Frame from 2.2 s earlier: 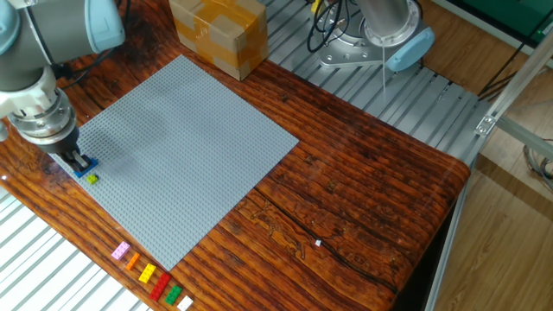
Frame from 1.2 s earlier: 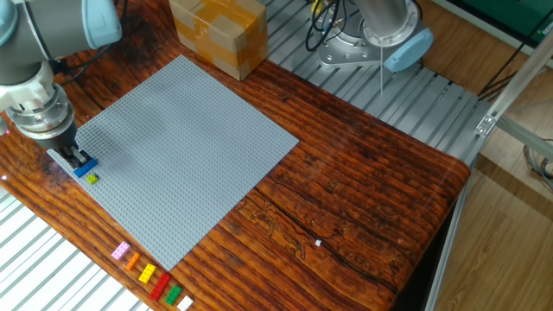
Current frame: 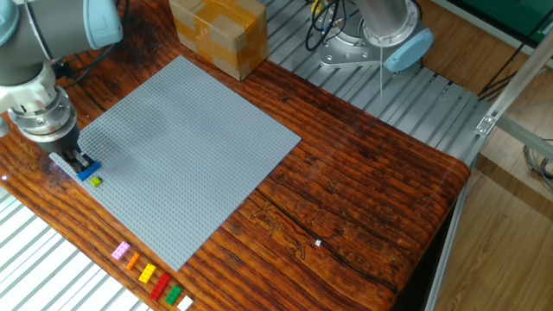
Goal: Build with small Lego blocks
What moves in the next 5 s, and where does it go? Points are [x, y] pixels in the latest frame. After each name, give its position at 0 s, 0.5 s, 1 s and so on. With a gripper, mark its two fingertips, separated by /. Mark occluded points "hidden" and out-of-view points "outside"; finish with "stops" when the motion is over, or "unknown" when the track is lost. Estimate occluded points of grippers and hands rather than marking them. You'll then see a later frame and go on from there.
gripper: [80, 171]/[80, 170] [84, 175]/[84, 174] [87, 177]/[87, 177] [91, 178]/[90, 178] [97, 187]/[90, 180] [105, 209]/[96, 199] [110, 233]/[100, 222] [110, 252]/[99, 241] [110, 262]/[99, 252] [116, 266]/[105, 256] [117, 264]/[107, 254]

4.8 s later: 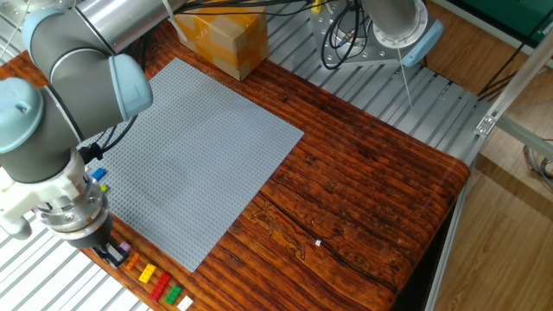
light pink Lego brick: [121, 251] [121, 251] [122, 251] [122, 250] [119, 242] [112, 230] [105, 218] [108, 201] [111, 187] [118, 188] [121, 190]
gripper: [117, 266]/[107, 256] [118, 262]/[107, 252] [119, 260]/[110, 251] [121, 258]/[114, 250] [117, 252]/[116, 251] [112, 245]/[112, 244] [100, 221]/[100, 221] [97, 197]/[97, 197] [106, 190]/[105, 190] [112, 189]/[112, 189] [114, 194]/[113, 193]

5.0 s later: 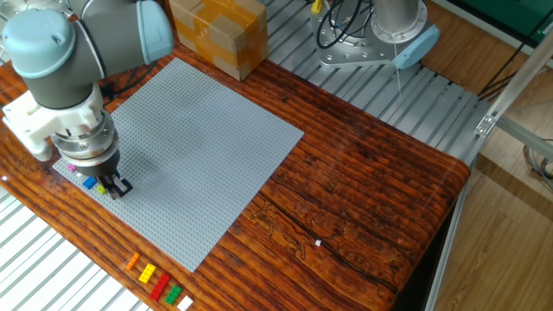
gripper: [114, 193]/[113, 193] [114, 197]/[113, 197] [114, 201]/[114, 201] [108, 200]/[107, 199] [103, 204]/[103, 204] [105, 199]/[104, 199] [109, 202]/[109, 201] [110, 201]/[110, 201] [112, 200]/[112, 200] stops

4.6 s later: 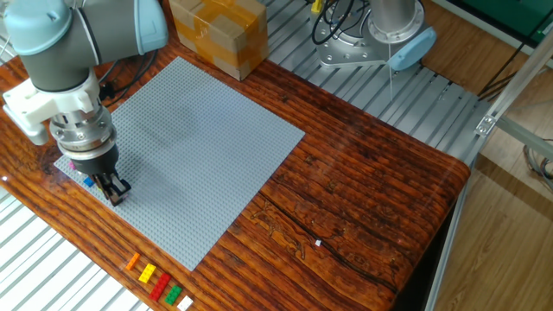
gripper: [114, 200]/[114, 200] [115, 201]/[114, 201] [115, 202]/[114, 202] [116, 200]/[115, 200] [119, 195]/[118, 195] [119, 195]/[119, 194] [119, 196]/[118, 196] [117, 197]/[116, 196] [121, 195]/[115, 190] stops

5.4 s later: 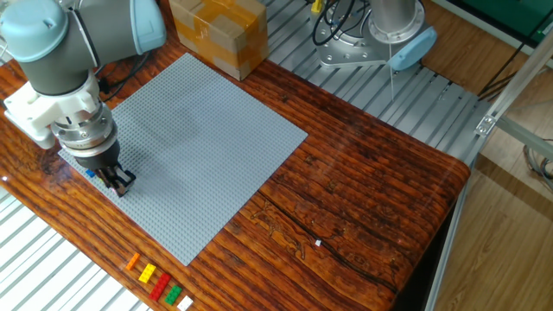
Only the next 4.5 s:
gripper: [123, 194]/[111, 185] [120, 194]/[113, 188] [119, 190]/[118, 190] [122, 188]/[122, 188] [123, 188]/[123, 187] [123, 183]/[122, 183] [115, 183]/[114, 183] [91, 178]/[91, 178] [80, 181]/[79, 181] [80, 182]/[79, 182]

